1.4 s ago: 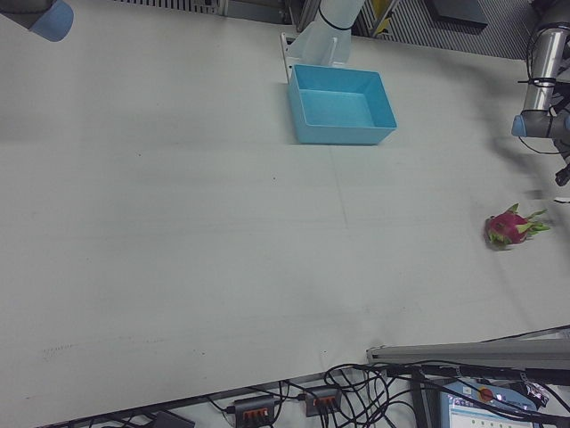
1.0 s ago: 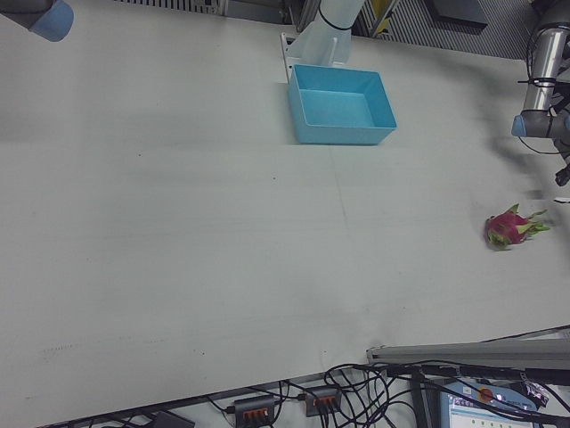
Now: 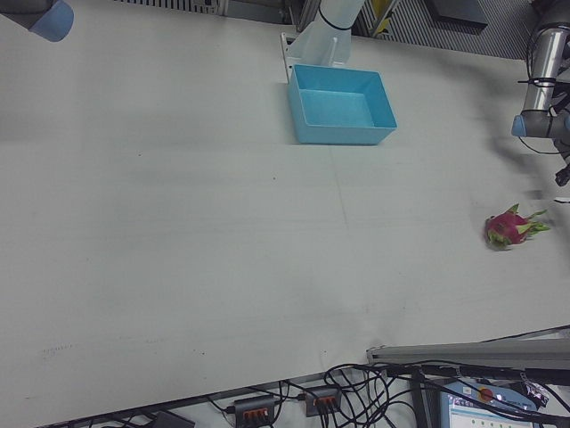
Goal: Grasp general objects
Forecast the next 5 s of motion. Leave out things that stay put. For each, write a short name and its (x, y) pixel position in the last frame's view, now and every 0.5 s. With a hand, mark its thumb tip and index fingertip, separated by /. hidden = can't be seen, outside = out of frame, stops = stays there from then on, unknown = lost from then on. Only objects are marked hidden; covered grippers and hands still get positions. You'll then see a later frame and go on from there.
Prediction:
white five-fingered robot hand: (554, 200)/(568, 245) (550, 196)/(568, 244) (545, 192)/(568, 243) (537, 186)/(568, 241) (523, 175)/(567, 235) (498, 179)/(545, 239) (478, 187)/(524, 245) (483, 188)/(533, 246) (480, 194)/(533, 252) (479, 200)/(534, 256) (479, 204)/(535, 259)

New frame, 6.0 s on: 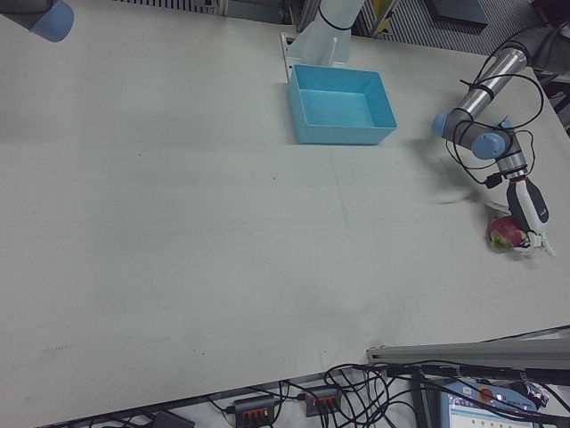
pink dragon fruit: (511, 231) (518, 225) (523, 219) (506, 200) (500, 197) (499, 201) (492, 202) (472, 191) (439, 169) (391, 130) (376, 102)
white five-fingered robot hand: (485, 204)/(514, 249) (487, 204)/(522, 241) (487, 202)/(528, 233) (469, 182)/(512, 215) (466, 175)/(502, 213) (471, 174)/(497, 220) (471, 169)/(487, 221) (460, 154)/(465, 208) (439, 132)/(431, 182) (402, 99)/(378, 136) (391, 78)/(363, 105)

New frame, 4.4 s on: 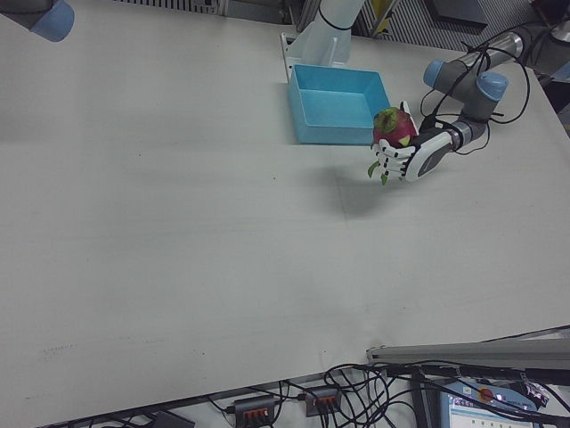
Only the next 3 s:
pink dragon fruit: (394, 134) (378, 106) (363, 79) (350, 72) (339, 80) (328, 88) (322, 92)
white five-fingered robot hand: (403, 102)/(380, 141) (392, 81)/(365, 109) (381, 60)/(351, 78) (370, 52)/(342, 65) (359, 51)/(339, 65) (348, 51)/(335, 64) (343, 51)/(333, 64)

